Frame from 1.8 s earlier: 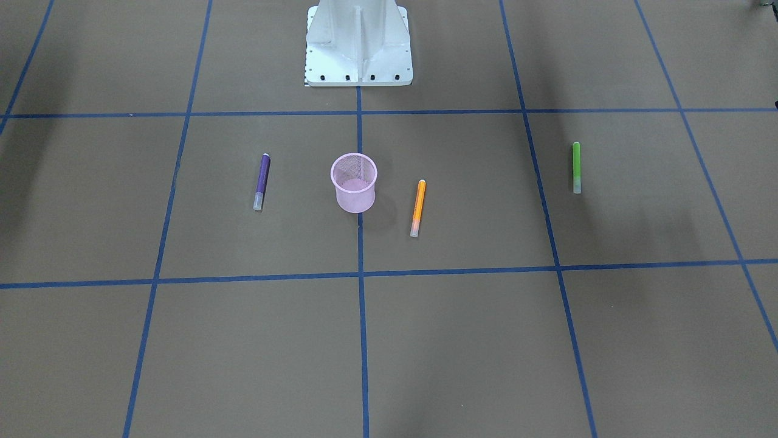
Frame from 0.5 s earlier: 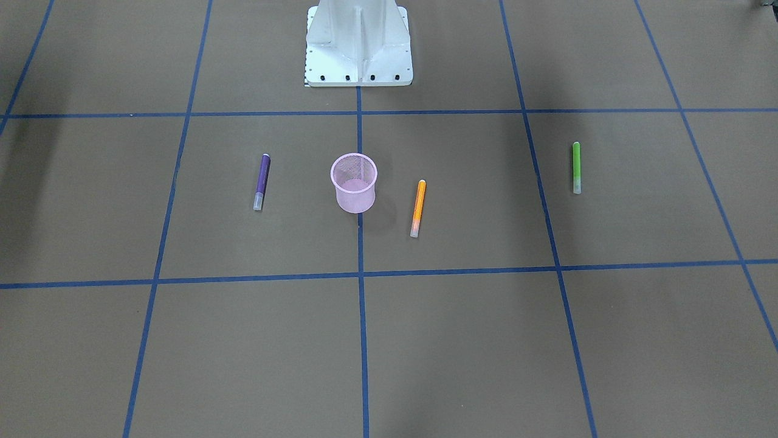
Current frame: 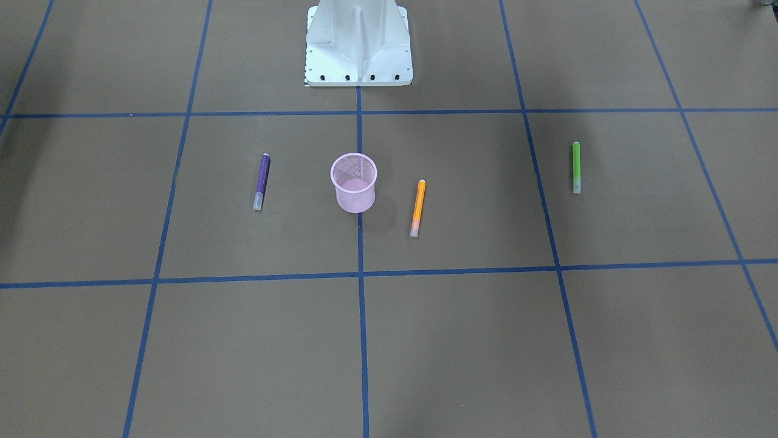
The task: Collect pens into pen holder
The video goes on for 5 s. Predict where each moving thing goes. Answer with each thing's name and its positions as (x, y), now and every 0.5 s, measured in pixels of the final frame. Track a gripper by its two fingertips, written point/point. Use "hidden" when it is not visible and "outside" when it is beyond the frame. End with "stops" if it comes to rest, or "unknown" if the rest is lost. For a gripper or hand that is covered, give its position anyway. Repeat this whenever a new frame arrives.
yellow pen: hidden hidden hidden hidden hidden hidden hidden hidden (22, 213) (145, 201) (251, 189)
robot's left gripper: outside outside outside outside outside outside outside outside outside outside/(749, 142) outside/(735, 143)
robot's right gripper: outside outside outside outside outside outside outside outside (28, 226)/(19, 230) (148, 205)/(140, 210) (271, 188)/(263, 193)

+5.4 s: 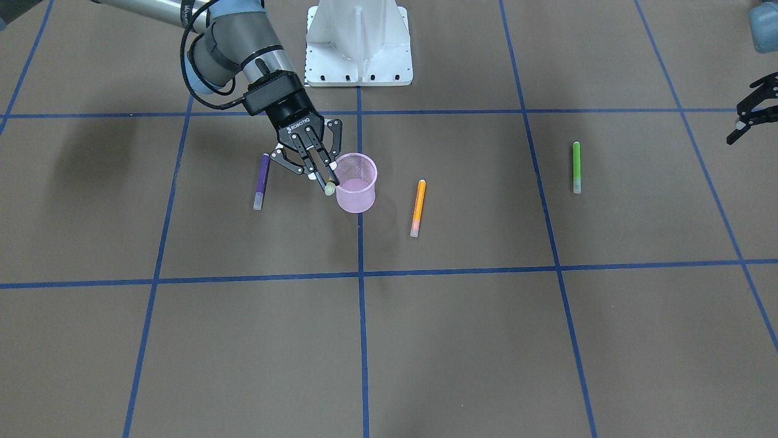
yellow pen: (326, 180) (337, 181) (348, 183) (356, 184) stops
robot's left gripper: outside/(730, 144) (775, 173)/(726, 146) (775, 174)/(726, 147) (766, 175)/(718, 148) (693, 189)/(648, 172) (617, 189)/(578, 181) (600, 186)/(564, 178) (588, 186)/(570, 182) (583, 183)/(567, 180) stops
robot's right gripper: (336, 188)/(328, 192) (354, 177)/(346, 180) (365, 170)/(347, 178) (371, 165)/(326, 183) (314, 203)/(265, 218) (208, 223)/(153, 230) (122, 231)/(61, 241) (114, 232)/(53, 242) stops

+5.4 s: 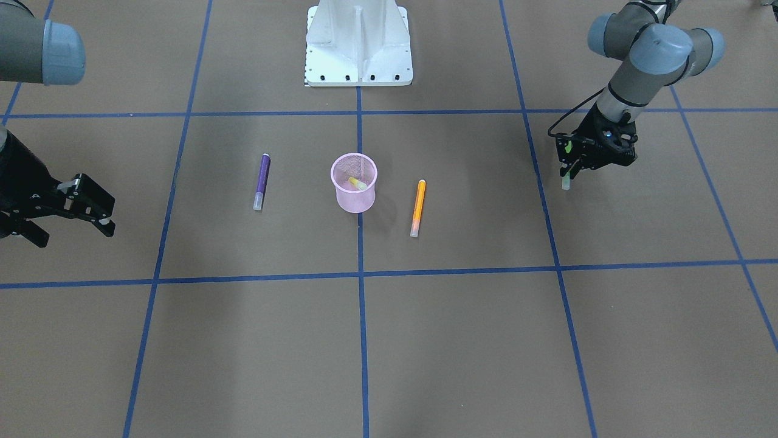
green pen: (568, 165) (494, 161) (421, 156) (367, 153) (358, 154) (353, 159) (355, 169) (356, 179) stops
robot's left gripper: (568, 179)/(562, 177) (501, 192)/(493, 189) (403, 166)/(396, 159) (355, 160)/(349, 152) (344, 160)/(339, 153) (341, 166)/(335, 159) (351, 175)/(328, 146) (366, 174)/(335, 136) (443, 163)/(401, 133) (522, 158)/(472, 135) (526, 154)/(476, 131)
robot's right gripper: (111, 233)/(49, 243) (107, 232)/(46, 242) (105, 232)/(44, 242) (105, 233)/(43, 243) (105, 232)/(44, 243) (106, 233)/(44, 243) (107, 232)/(45, 243) (117, 229)/(57, 237) (166, 213)/(111, 216) (226, 195)/(178, 190) (257, 180)/(213, 176)

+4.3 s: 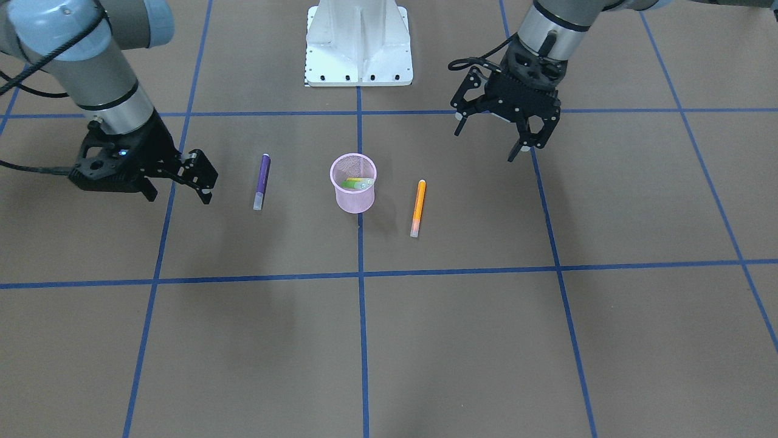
purple pen: (261, 181) (261, 181) (261, 181) (261, 181) (261, 181) (260, 182) (260, 186) (261, 193) (285, 186) (314, 175) (330, 172)
robot's left gripper: (508, 158)/(460, 134) (526, 156)/(476, 133) (525, 150)/(475, 126) (523, 148)/(473, 124) (524, 149)/(474, 125) (524, 149)/(474, 125) (524, 149)/(474, 125) (524, 149)/(474, 125) (521, 151)/(472, 128) stops
robot's right gripper: (208, 201)/(157, 199) (249, 182)/(205, 179) (266, 177)/(225, 174) (268, 179)/(236, 177) (267, 181)/(247, 180) (267, 182)/(249, 181) (265, 182)/(257, 182) (269, 187)/(261, 187) (281, 194)/(272, 195) (324, 181)/(315, 182) (338, 174)/(330, 176)

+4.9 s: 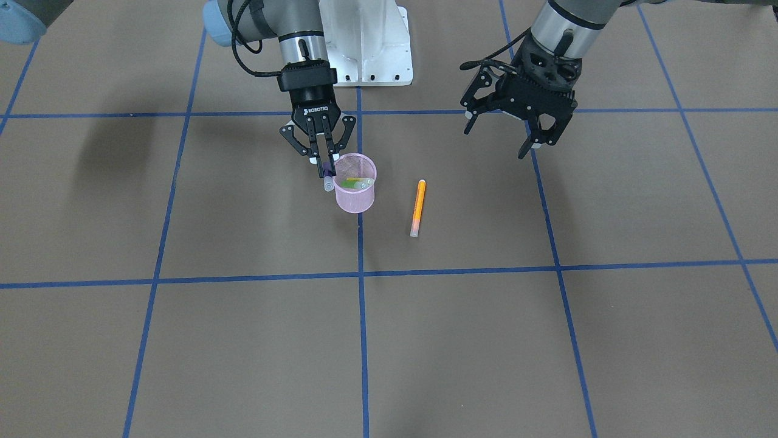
purple pen: (327, 170) (336, 175) (346, 179) (349, 183) stops
robot's left gripper: (518, 155)/(469, 133) (519, 158)/(470, 136) (518, 159)/(469, 137) (518, 160)/(469, 137) (501, 161)/(455, 139) (473, 166)/(429, 149) (444, 196)/(402, 185) (438, 223)/(399, 214) (430, 235)/(402, 228) (421, 230)/(405, 226) (423, 230)/(409, 226)
robot's right gripper: (333, 177)/(325, 179) (352, 174)/(343, 175) (355, 176)/(346, 178) (370, 167)/(337, 173) (368, 174)/(319, 187) (286, 214)/(232, 222) (175, 230)/(116, 238) (144, 233)/(84, 241) stops

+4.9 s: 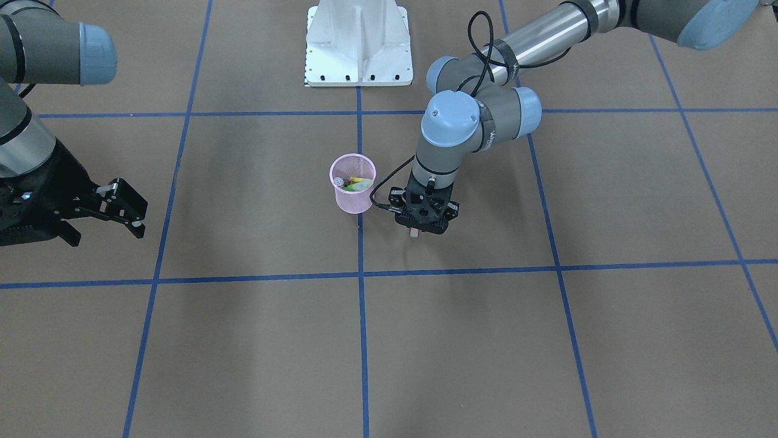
orange pen: (418, 208) (418, 208) (418, 208) (418, 208) (416, 208) (415, 208) (400, 200) (374, 187) (349, 173) (340, 161) (333, 148)
robot's left gripper: (422, 230)/(409, 226) (423, 229)/(409, 226) (422, 229)/(409, 225) (422, 228)/(408, 225) (420, 227)/(408, 223) (418, 226)/(410, 224) (403, 223)/(395, 220) (349, 197)/(341, 191) (335, 187)/(330, 179) (327, 170)/(322, 162) (321, 162)/(317, 154)

